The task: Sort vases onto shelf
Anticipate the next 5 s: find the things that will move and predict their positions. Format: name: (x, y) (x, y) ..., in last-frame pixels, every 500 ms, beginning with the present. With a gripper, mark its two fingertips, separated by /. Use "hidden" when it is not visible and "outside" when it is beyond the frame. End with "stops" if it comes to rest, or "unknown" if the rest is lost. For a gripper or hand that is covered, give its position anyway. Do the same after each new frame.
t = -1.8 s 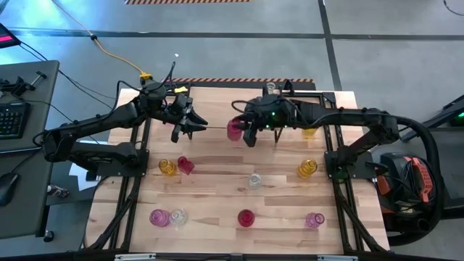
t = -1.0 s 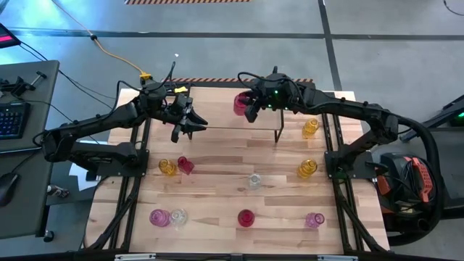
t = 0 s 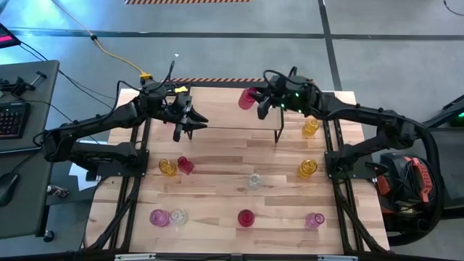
robot's left gripper: (208, 122)/(208, 126) (208, 122)/(207, 127) (208, 122)/(207, 127) (208, 122)/(207, 127) (208, 122)/(207, 127) (208, 122)/(207, 127) (208, 122)/(207, 127) (207, 125)/(206, 130) (190, 151)/(188, 154) (171, 160)/(170, 163) (164, 156)/(164, 160)
robot's right gripper: (249, 92)/(252, 89) (244, 91)/(246, 88) (244, 90)/(247, 87) (246, 91)/(248, 88) (246, 92)/(249, 87) (244, 90)/(248, 85) (244, 85)/(248, 80) (251, 92)/(254, 87) (250, 110)/(254, 105) (252, 113)/(255, 108) (253, 113)/(256, 108)

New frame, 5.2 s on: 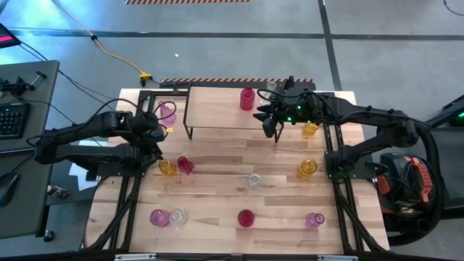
amber glass vase: (167, 167) (167, 167) (167, 167) (167, 166) (168, 164) (166, 158) (184, 130) (204, 111) (222, 95) stops
robot's left gripper: (162, 155)/(162, 159) (161, 158)/(162, 162) (162, 158)/(163, 161) (163, 160)/(163, 161) (165, 157)/(165, 157) (162, 152)/(162, 153) (175, 126)/(175, 126) (207, 88)/(207, 89) (221, 87)/(221, 88) (219, 91)/(219, 91) (219, 92)/(219, 92)

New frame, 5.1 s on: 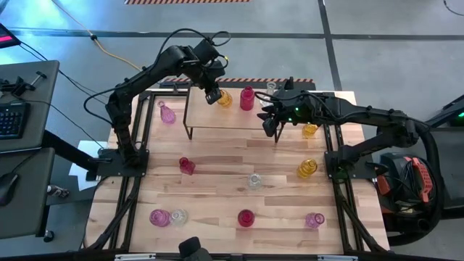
robot's left gripper: (219, 92)/(219, 92) (217, 89)/(219, 91) (218, 87)/(220, 89) (217, 83)/(218, 85) (199, 100)/(200, 103) (182, 117)/(182, 120) (164, 115)/(165, 118) (159, 111)/(161, 113) (162, 111)/(164, 113) (163, 104)/(165, 106) (162, 105)/(164, 107)

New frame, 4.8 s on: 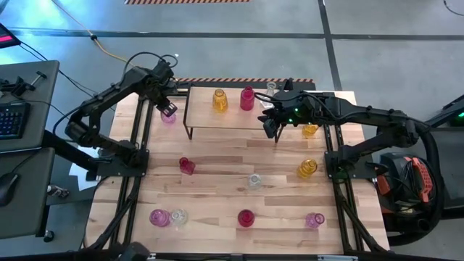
lilac teardrop glass vase: (167, 113) (167, 114) (165, 115) (164, 102) (173, 70) (185, 83) (196, 94) stops
robot's left gripper: (162, 105)/(164, 107) (163, 106)/(163, 107) (159, 106)/(160, 106) (155, 91)/(155, 91) (162, 64)/(162, 64) (184, 74)/(184, 75) (190, 86)/(190, 86) (190, 86)/(190, 87) (192, 87)/(192, 88) (191, 86)/(191, 88) (194, 84)/(195, 88)

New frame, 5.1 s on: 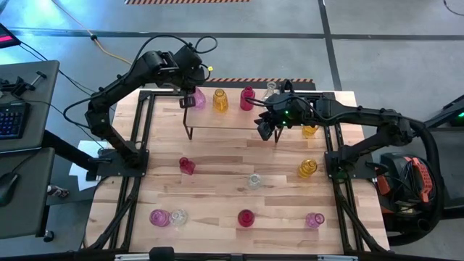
robot's left gripper: (194, 84)/(195, 88) (195, 82)/(195, 86) (192, 83)/(192, 87) (193, 109)/(193, 112) (194, 111)/(194, 114) (198, 101)/(199, 104) (194, 96)/(195, 99) (196, 98)/(197, 101) (197, 98)/(198, 101) (202, 101)/(203, 104) (213, 107)/(213, 110)
robot's right gripper: (255, 121)/(259, 117) (255, 121)/(259, 117) (255, 121)/(259, 116) (255, 120)/(259, 116) (252, 113)/(256, 108) (249, 102)/(253, 98) (252, 96)/(255, 92) stops

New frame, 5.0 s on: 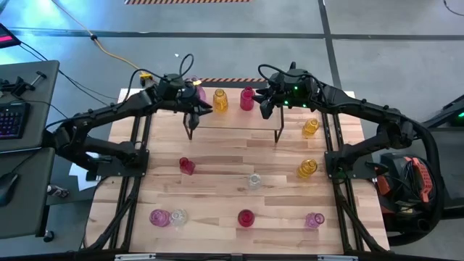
robot's left gripper: (213, 107)/(213, 110) (222, 112)/(223, 115) (222, 109)/(223, 112) (222, 107)/(223, 110) (218, 107)/(219, 110) (202, 98)/(203, 101) (185, 97)/(186, 101) (184, 100)/(184, 103) stops
robot's right gripper: (252, 97)/(256, 92) (252, 97)/(256, 92) (252, 97)/(256, 92) (252, 97)/(256, 92) (251, 98)/(254, 94) (238, 105)/(241, 100) (226, 111)/(228, 110) (218, 116)/(218, 116) (219, 113)/(219, 113) (219, 111)/(219, 111) (221, 107)/(221, 107)

